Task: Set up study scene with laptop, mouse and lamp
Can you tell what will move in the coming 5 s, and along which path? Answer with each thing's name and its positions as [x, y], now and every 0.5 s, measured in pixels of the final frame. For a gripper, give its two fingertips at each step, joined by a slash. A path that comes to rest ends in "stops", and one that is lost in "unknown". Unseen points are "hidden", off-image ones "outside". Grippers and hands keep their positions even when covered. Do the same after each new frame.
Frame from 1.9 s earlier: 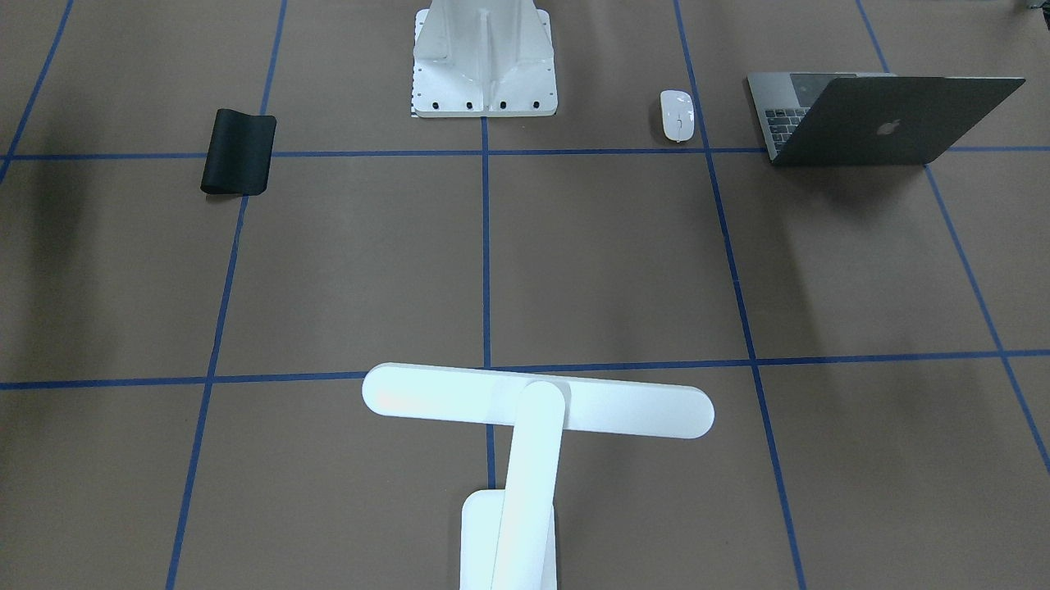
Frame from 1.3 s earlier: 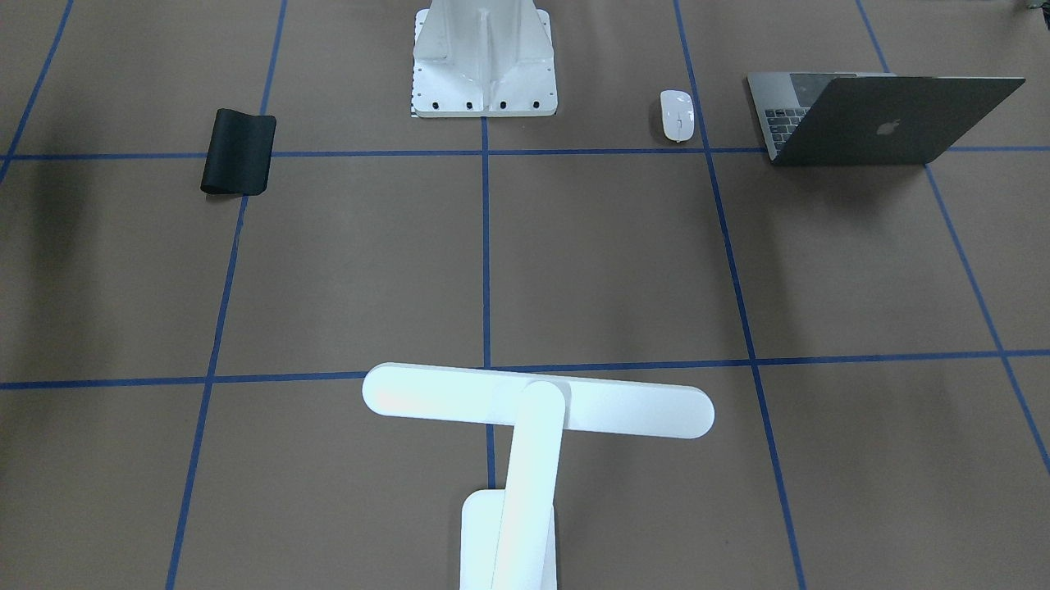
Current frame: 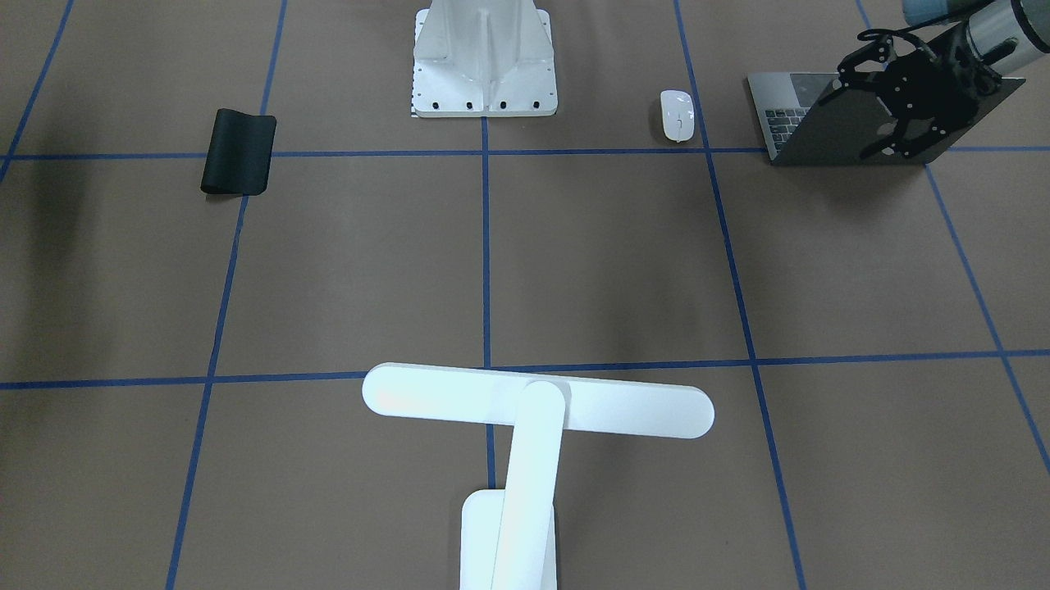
robot's left gripper: [861, 153]/[823, 105] [833, 135]/[803, 84] [836, 120]/[809, 69] [839, 113]/[813, 63] [840, 112]/[816, 60] [848, 116]/[825, 65] [846, 116]/[826, 68] [848, 118]/[832, 71] [855, 123]/[840, 83] [856, 118]/[845, 84] [852, 111]/[847, 93]

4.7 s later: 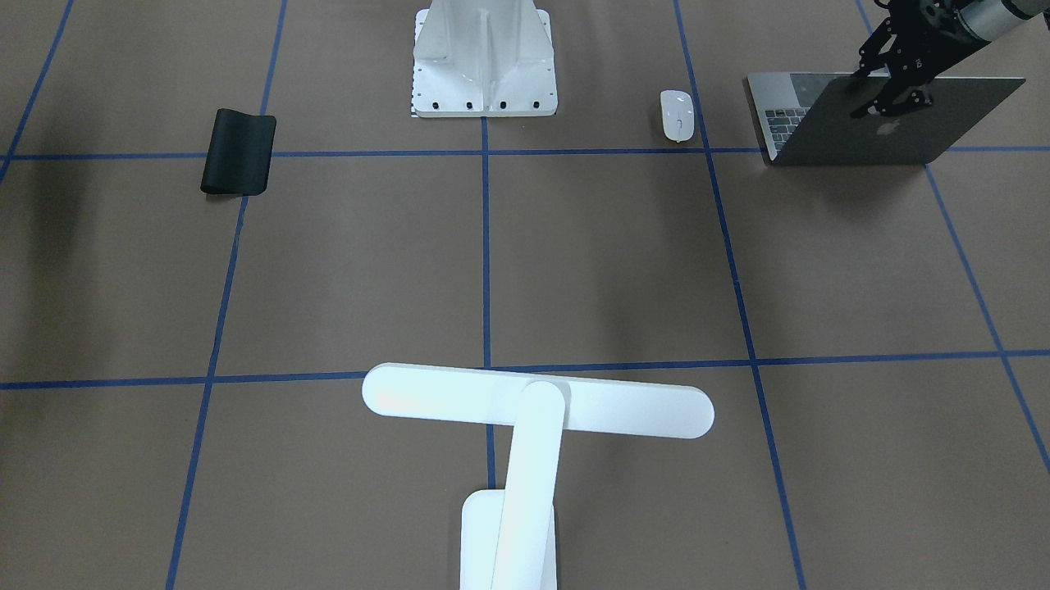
grey laptop: [870, 120] [870, 120] [869, 118] [866, 115] [862, 126] [859, 138] [831, 169] [798, 202] [763, 234] [728, 267] [693, 292]
robot's left gripper: [854, 115]/[845, 88] [852, 110]/[847, 95] [853, 105]/[852, 101] [861, 106]/[860, 103] [862, 103]/[861, 101] [852, 112]/[850, 110] [812, 146]/[811, 143] [770, 177]/[769, 174] [720, 219]/[719, 216] [661, 239]/[661, 236] [619, 266]/[618, 263]

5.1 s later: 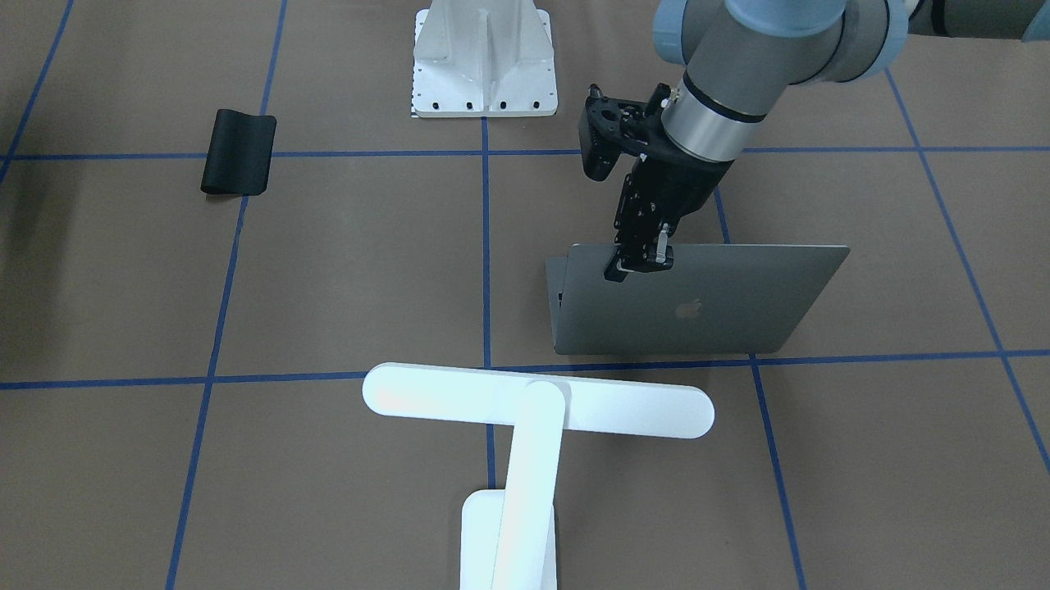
grey laptop: [684, 298] [667, 315] [654, 317] [644, 319] [637, 320] stops
robot's left gripper: [612, 277]/[612, 274] [594, 299]/[594, 296] [577, 307]/[576, 304] [563, 305]/[563, 302] [564, 308]/[563, 304] [569, 326]/[564, 291] [571, 317]/[560, 266] [675, 274]/[639, 221] [867, 254]/[808, 211] [922, 226]/[858, 203] [904, 207]/[845, 196]
robot's right gripper: outside outside outside outside outside outside outside outside outside [131, 199]/[66, 216] [169, 191]/[109, 201]

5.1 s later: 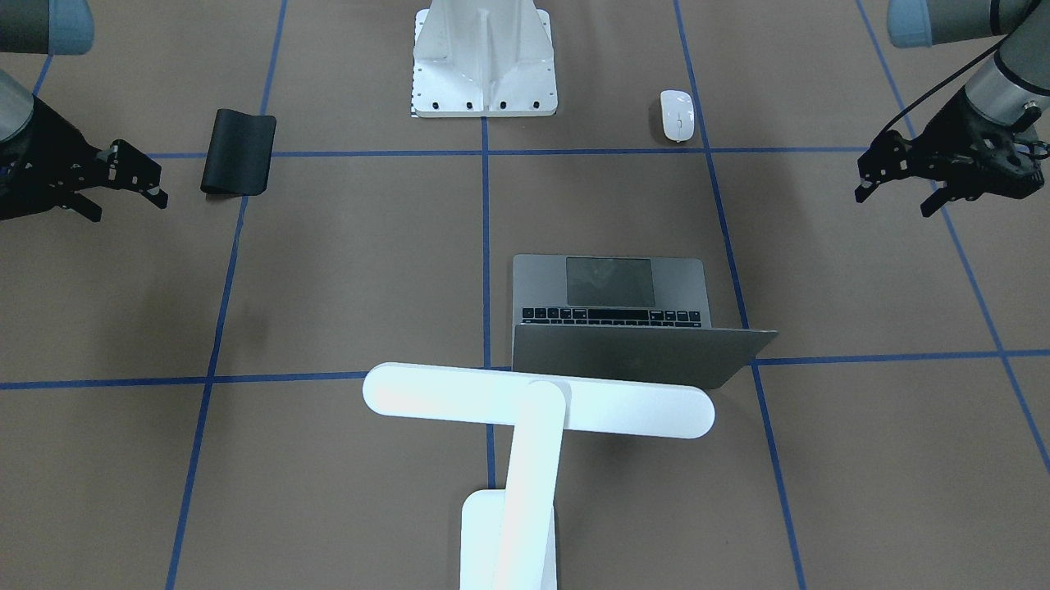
black mouse pad: [240, 152] [240, 152] [240, 152] [240, 152] [240, 152] [240, 152] [240, 152] [239, 154] [236, 161] [233, 168] [252, 195]
robot's left gripper: [882, 201]/[824, 192] [801, 169]/[747, 165] [750, 144]/[698, 141] [734, 135]/[683, 131] [731, 132]/[679, 128] [731, 131]/[680, 127] [732, 131]/[681, 126] [733, 130]/[682, 125] [733, 129]/[681, 124] [739, 129]/[688, 124] [742, 125]/[690, 122]
robot's right gripper: [172, 182]/[114, 191] [207, 164]/[151, 171] [212, 153]/[159, 163] [220, 154]/[170, 162] [228, 151]/[179, 158] [227, 152]/[186, 158] [227, 152]/[200, 156] [216, 154]/[210, 155] [212, 155]/[210, 156] [217, 158]/[216, 158] [248, 188]/[245, 188]

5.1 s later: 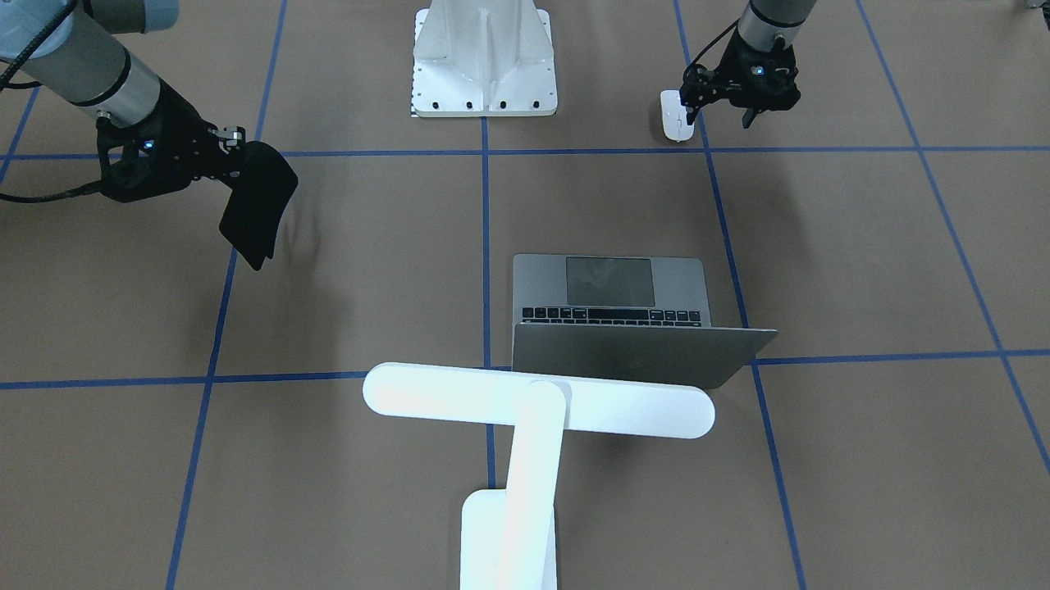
black mouse pad: [258, 203] [293, 248] [326, 290] [335, 308] [343, 326] stops
robot's left gripper: [739, 124]/[688, 121] [725, 118]/[676, 115] [715, 118]/[667, 117] [710, 118]/[662, 116] [709, 117]/[661, 114] [708, 117]/[660, 115] [703, 115]/[657, 112] [697, 116]/[657, 113] [695, 116]/[655, 112] stops
robot's right gripper: [253, 192]/[250, 193] [293, 230]/[290, 231] [313, 259]/[310, 260] [313, 261]/[308, 262] [315, 262]/[301, 265] [338, 255]/[279, 268] [344, 250]/[269, 268] stops

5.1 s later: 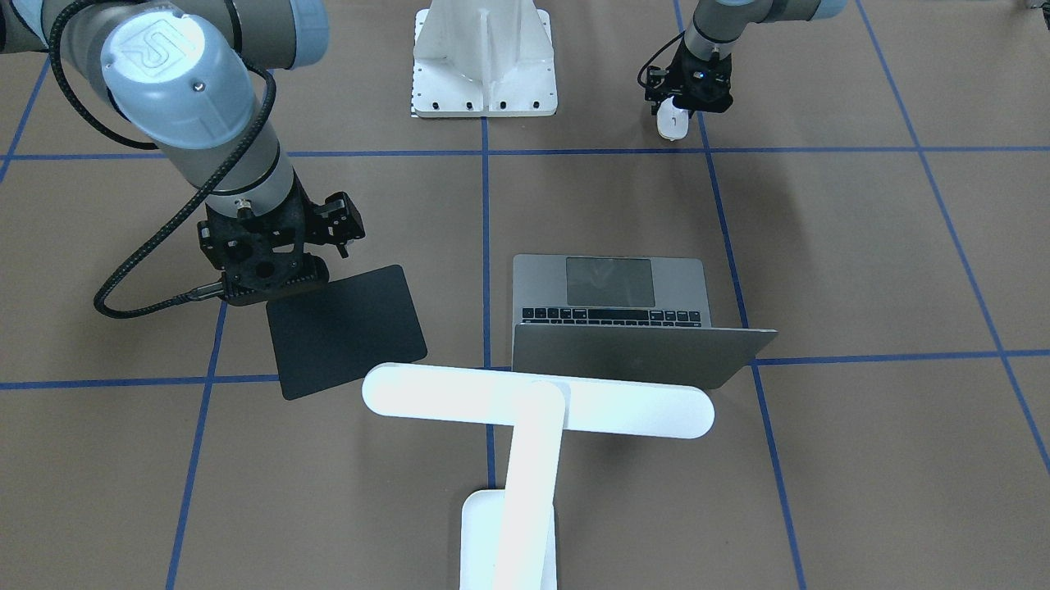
white mouse: [673, 115] [664, 112] [656, 109] [634, 113] [592, 140] [570, 176] [509, 199] [455, 224] [425, 253] [418, 284] [420, 310]
robot's left gripper: [687, 115]/[657, 112] [681, 108]/[649, 103] [675, 104]/[645, 100] [651, 113]/[619, 108] [611, 138]/[575, 132] [588, 177]/[550, 171] [532, 198]/[493, 192] [470, 218]/[429, 214] [445, 255]/[404, 251] [441, 286]/[400, 282] [441, 306]/[401, 303]
robot's right gripper: [342, 251]/[266, 268] [339, 251]/[264, 269] [335, 253]/[259, 270] [327, 254]/[252, 272] [320, 257]/[244, 274] [304, 259]/[226, 277] [259, 267]/[177, 288] [249, 270]/[166, 291] [217, 278]/[131, 301] [191, 281]/[102, 303] [188, 279]/[98, 302]

